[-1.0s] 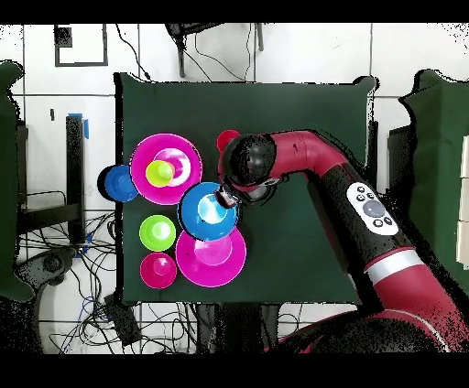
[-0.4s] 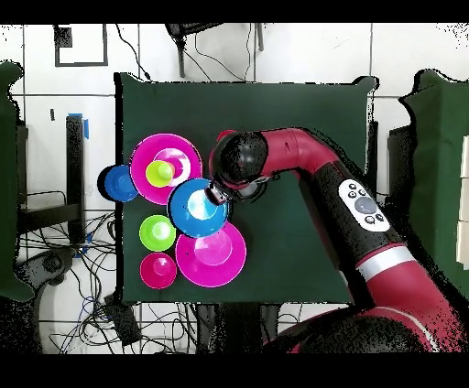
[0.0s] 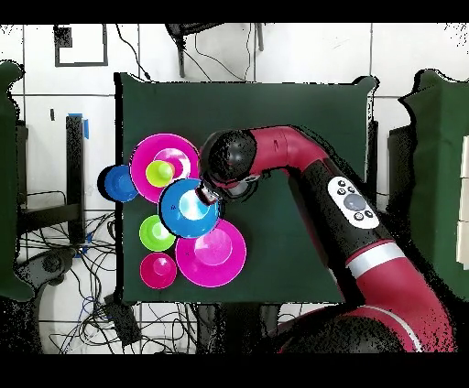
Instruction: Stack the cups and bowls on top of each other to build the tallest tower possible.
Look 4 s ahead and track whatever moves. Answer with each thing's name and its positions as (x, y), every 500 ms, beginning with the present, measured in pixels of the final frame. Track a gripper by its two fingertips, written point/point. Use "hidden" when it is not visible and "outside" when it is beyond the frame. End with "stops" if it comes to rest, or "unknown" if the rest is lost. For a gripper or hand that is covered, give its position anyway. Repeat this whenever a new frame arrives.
light blue bowl: (190, 209) (182, 205) (178, 201) (169, 195) (162, 190) (163, 188) (167, 189) (162, 193) (152, 196)
gripper: (213, 198)/(213, 198) (206, 196)/(206, 196) (203, 193)/(203, 193) (195, 188)/(195, 188) (187, 183)/(187, 183) (189, 180)/(189, 180) (192, 183)/(192, 183) (187, 187)/(187, 187) (177, 190)/(177, 190)

